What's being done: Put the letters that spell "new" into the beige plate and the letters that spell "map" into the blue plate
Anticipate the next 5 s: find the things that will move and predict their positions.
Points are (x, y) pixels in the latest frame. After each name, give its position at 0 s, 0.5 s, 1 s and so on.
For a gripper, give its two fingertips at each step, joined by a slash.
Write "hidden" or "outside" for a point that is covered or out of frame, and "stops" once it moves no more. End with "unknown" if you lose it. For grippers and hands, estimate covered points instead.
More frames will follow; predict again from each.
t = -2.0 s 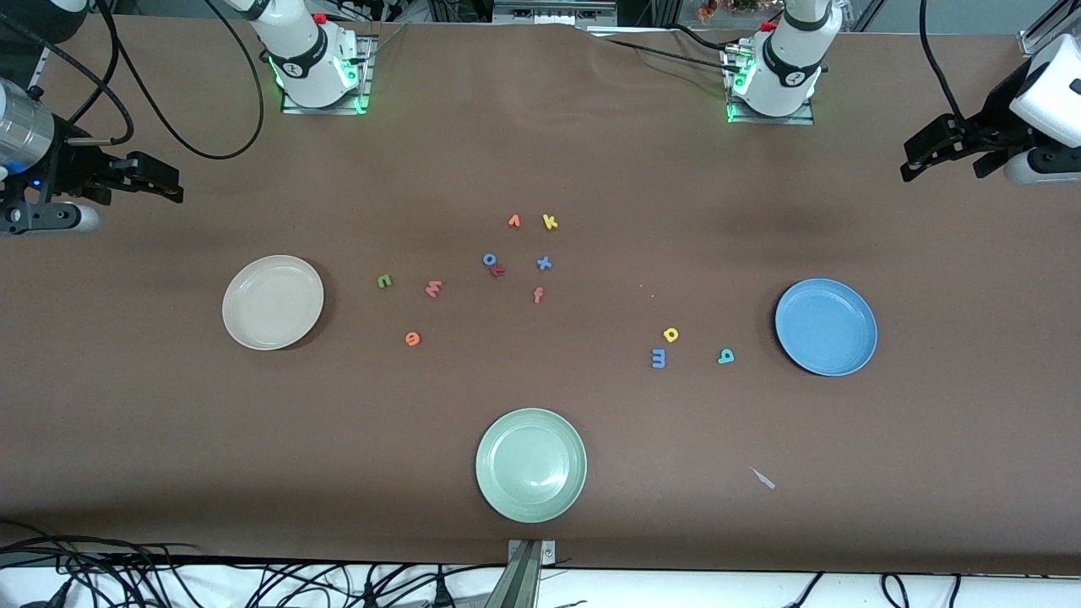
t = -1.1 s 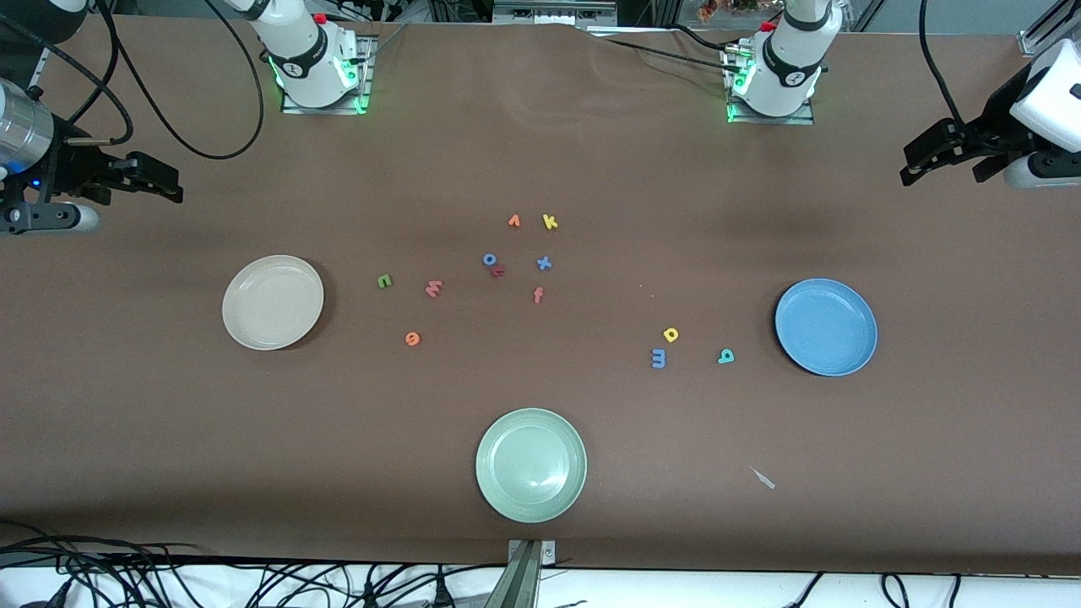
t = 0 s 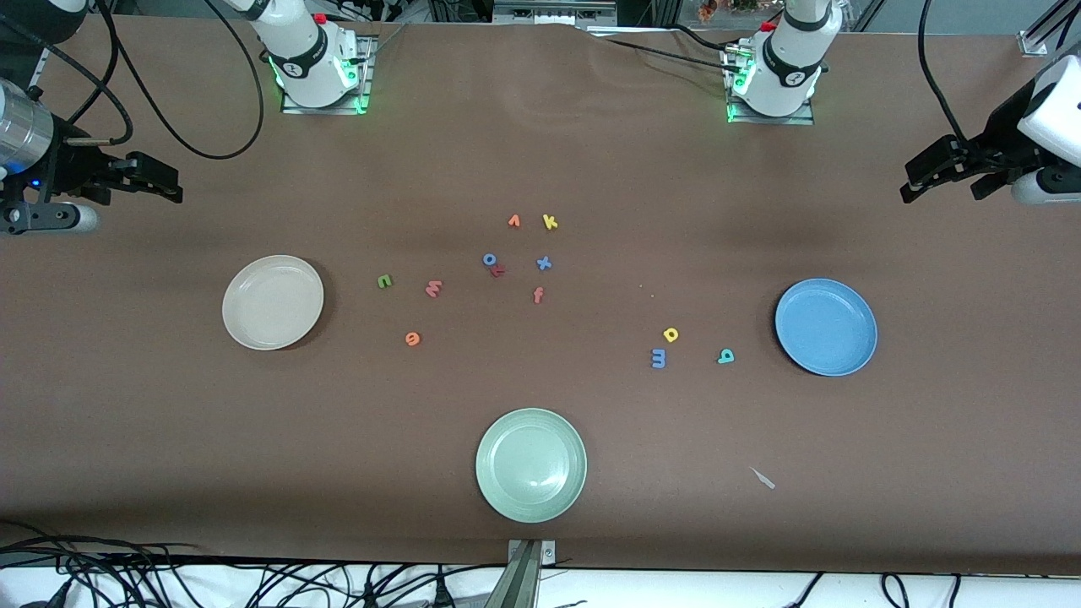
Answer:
robot's left gripper: (904, 196)/(969, 193) (903, 196)/(968, 194) (889, 203)/(955, 203) (921, 189)/(985, 183) (933, 190)/(995, 181) (891, 182)/(955, 179) stops

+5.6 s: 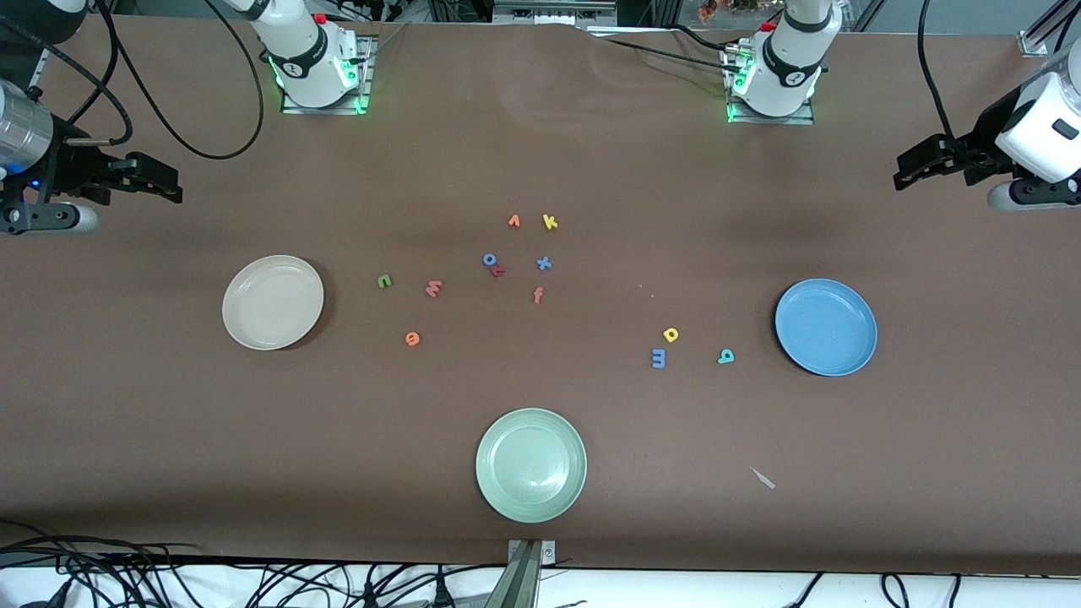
robot's left gripper: (897, 183)/(961, 179) (891, 181)/(957, 178) (890, 181)/(956, 178) (891, 181)/(957, 179) (892, 181)/(957, 179) (895, 186)/(960, 184) (904, 189)/(968, 185) (878, 224)/(939, 221) (778, 291)/(830, 294) (709, 316)/(755, 322) (694, 332)/(736, 337)
robot's right gripper: (113, 199)/(178, 197) (113, 199)/(178, 197) (128, 205)/(193, 201) (188, 226)/(249, 218) (262, 275)/(318, 262) (305, 303)/(354, 289) (334, 299)/(378, 285) (357, 297)/(398, 280) (366, 295)/(399, 280) (366, 286)/(395, 273) (372, 284)/(390, 276)

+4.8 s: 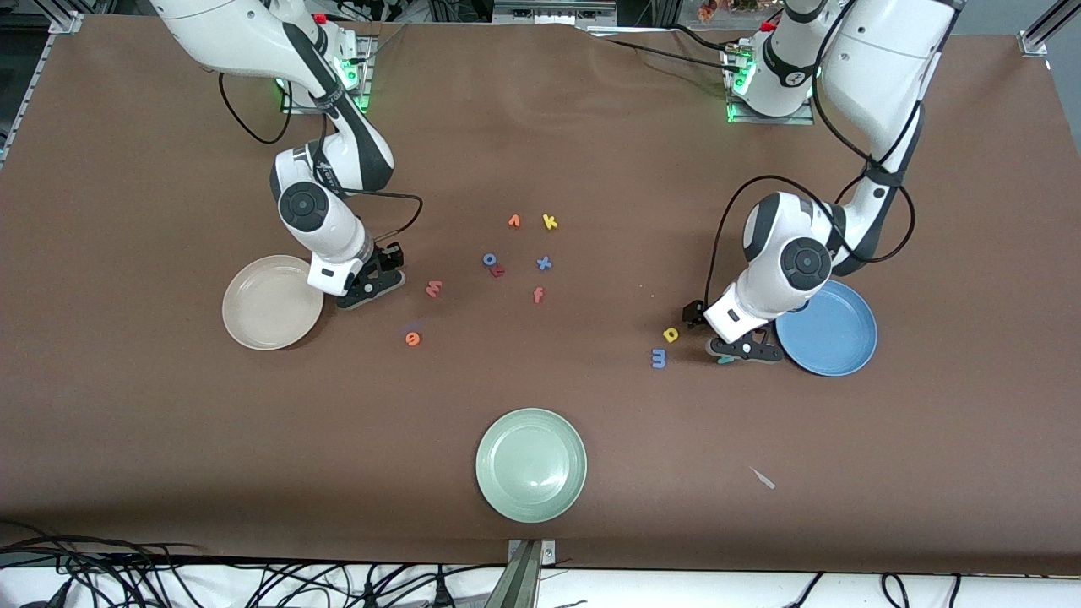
teal letter p: (725, 356) (725, 356) hidden hidden (752, 367) (759, 367) hidden hidden hidden hidden hidden
robot's left gripper: (690, 324)/(732, 330) (705, 346)/(747, 350) (705, 357)/(735, 360) (709, 358)/(728, 360) (732, 361)/(751, 364) (817, 343)/(820, 343) (744, 344)/(772, 352) (730, 353)/(765, 363) (748, 361)/(784, 372) (745, 367)/(780, 378) (755, 373)/(773, 379)
robot's right gripper: (369, 285)/(392, 274) (376, 283)/(387, 278) (377, 285)/(388, 279) (344, 294)/(356, 289) (299, 301)/(312, 298) (278, 308)/(318, 300) (340, 304)/(385, 307) (376, 329)/(419, 337) (388, 338)/(429, 345) (399, 340)/(422, 344) (401, 341)/(419, 344)

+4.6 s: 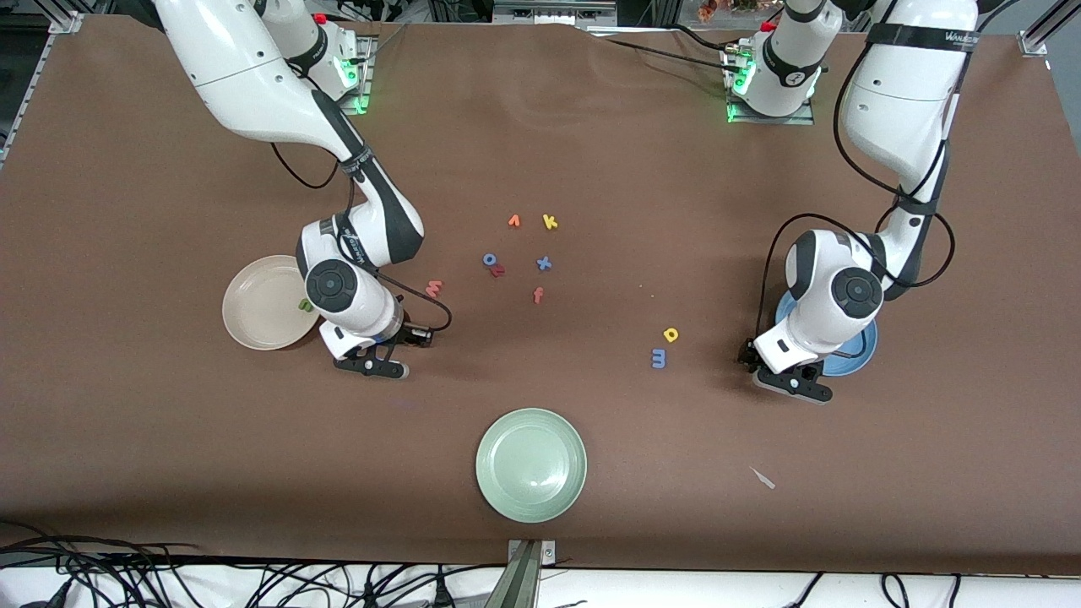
robot's left gripper: (747, 369)/(778, 378) (755, 373)/(773, 379) (764, 375)/(783, 381) (809, 359)/(828, 365) (789, 345)/(824, 355) (678, 333)/(711, 345) (652, 332)/(686, 343) (654, 330)/(682, 340) (655, 329)/(673, 336) (679, 337)/(687, 340) (691, 339)/(698, 341)
robot's right gripper: (399, 340)/(421, 344) (403, 341)/(418, 344) (404, 343)/(417, 346) (362, 334)/(375, 334) (310, 317)/(323, 315) (280, 311)/(300, 306) (300, 309)/(344, 305) (350, 298)/(392, 306) (399, 288)/(437, 301) (419, 286)/(451, 299) (426, 288)/(446, 297)

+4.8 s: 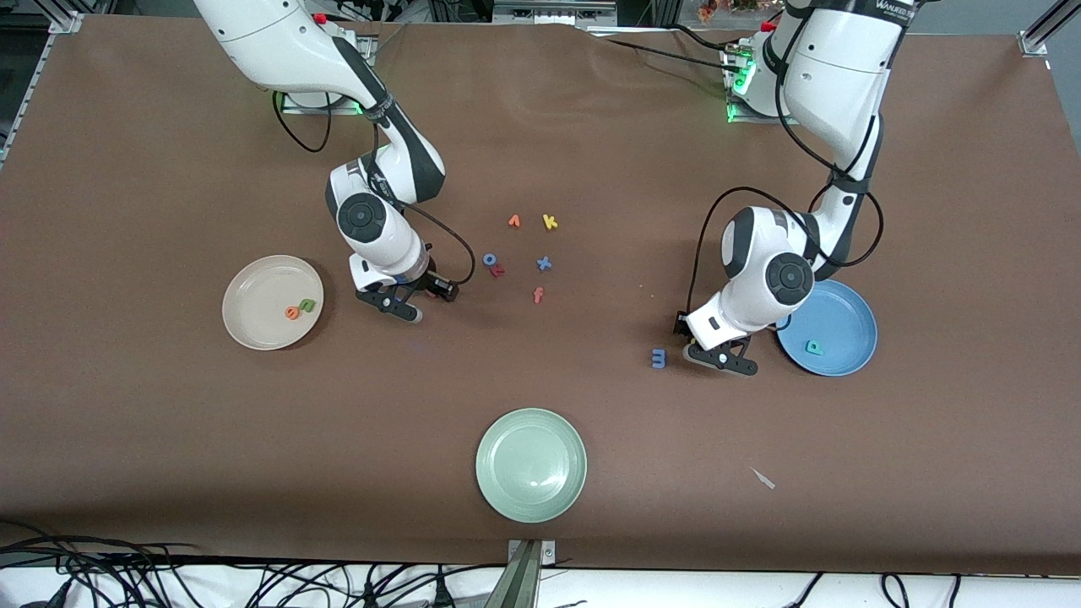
yellow letter a: hidden hidden (825, 340) (806, 310) hidden hidden (802, 304) stops
blue letter m: (659, 358) (659, 358) (659, 358) (659, 358) (659, 358) (659, 358) (659, 358) hidden hidden (771, 365) (831, 319)
robot's left gripper: (686, 338)/(693, 340) (729, 345)/(737, 347) (819, 339)/(827, 341) (803, 325)/(835, 334) (724, 337)/(759, 350) (658, 358)/(692, 369) (637, 349)/(670, 359) (645, 350)/(664, 356) (653, 354)/(666, 357) (757, 356)/(772, 359) (824, 313)/(840, 316)
robot's right gripper: (422, 287)/(449, 298) (433, 290)/(445, 295) (429, 287)/(440, 292) (373, 299)/(386, 301) (306, 304)/(319, 302) (273, 303)/(293, 297) (282, 306)/(328, 295) (317, 290)/(367, 284) (311, 278)/(365, 270) (253, 252)/(311, 243) (169, 203)/(235, 198)

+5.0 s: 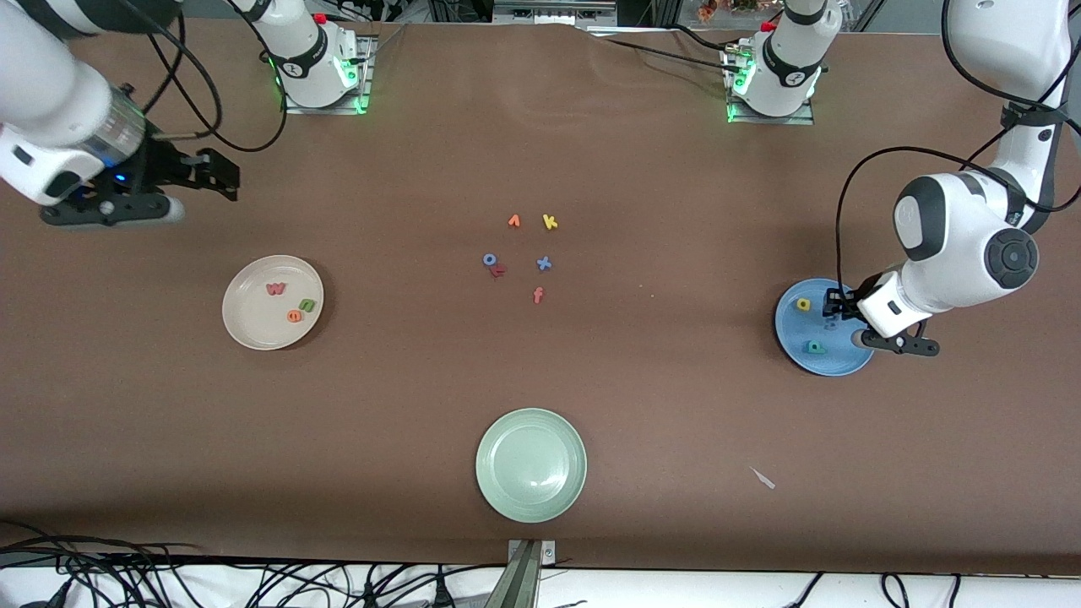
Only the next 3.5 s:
robot's left gripper: (824, 312)/(840, 315) (817, 291)/(861, 299) (868, 248)/(919, 257) (893, 183)/(959, 178) (918, 218)/(983, 211) (914, 218)/(978, 212) (906, 214)/(970, 209) (914, 212)/(979, 206)
robot's right gripper: (168, 202)/(234, 197) (114, 189)/(182, 190) (106, 193)/(173, 196) (109, 206)/(176, 208) stops

